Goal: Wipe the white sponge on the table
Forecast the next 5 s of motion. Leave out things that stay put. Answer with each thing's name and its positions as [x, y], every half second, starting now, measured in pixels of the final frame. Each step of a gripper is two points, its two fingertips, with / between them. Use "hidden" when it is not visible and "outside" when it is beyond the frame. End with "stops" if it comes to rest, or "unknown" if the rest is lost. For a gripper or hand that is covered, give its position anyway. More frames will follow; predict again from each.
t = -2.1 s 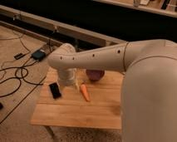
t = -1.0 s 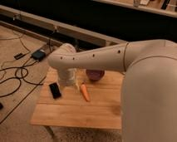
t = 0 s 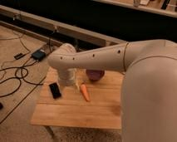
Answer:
robot's right gripper: [62, 94]/[79, 92] [62, 94]/[79, 92] [62, 94]/[79, 92] [62, 94]/[79, 92] [62, 94]/[79, 92] [62, 94]/[79, 92] [62, 94]/[79, 92] [62, 94]/[79, 92] [62, 94]/[79, 92] [67, 93]/[83, 91] [78, 87]/[93, 86]

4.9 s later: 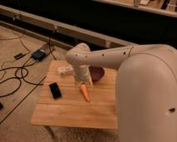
robot's right gripper: [77, 88]/[92, 87] [85, 81]/[100, 81] [93, 74]/[107, 75] [100, 70]/[112, 72] [103, 67]/[115, 70] [106, 67]/[119, 70] [106, 67]/[119, 70] [108, 67]/[121, 69] [111, 66]/[124, 68] [113, 66]/[125, 69] [115, 68]/[127, 69]

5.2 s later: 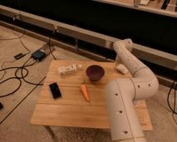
white sponge: [122, 69] [122, 69] [122, 69] [122, 69] [122, 69] [122, 69] hidden hidden [117, 71] [122, 70] [125, 70]
robot's right gripper: [115, 69]/[127, 69] [115, 71]/[127, 70] [115, 71]/[127, 69] [115, 71]/[127, 69] [118, 71]/[125, 70] [121, 72]/[122, 71] [121, 73]/[122, 73] [120, 75]/[120, 75] [118, 77]/[119, 76] [125, 76]/[126, 76] [127, 75]/[128, 75]

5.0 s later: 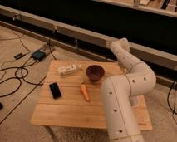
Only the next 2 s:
white sponge: [125, 70] [125, 69] [125, 70] [120, 71] [115, 71]
robot's right gripper: [127, 75]/[128, 75] [127, 76]/[128, 76] [126, 78]/[128, 78] [121, 78]/[122, 78] [116, 79]/[117, 79]

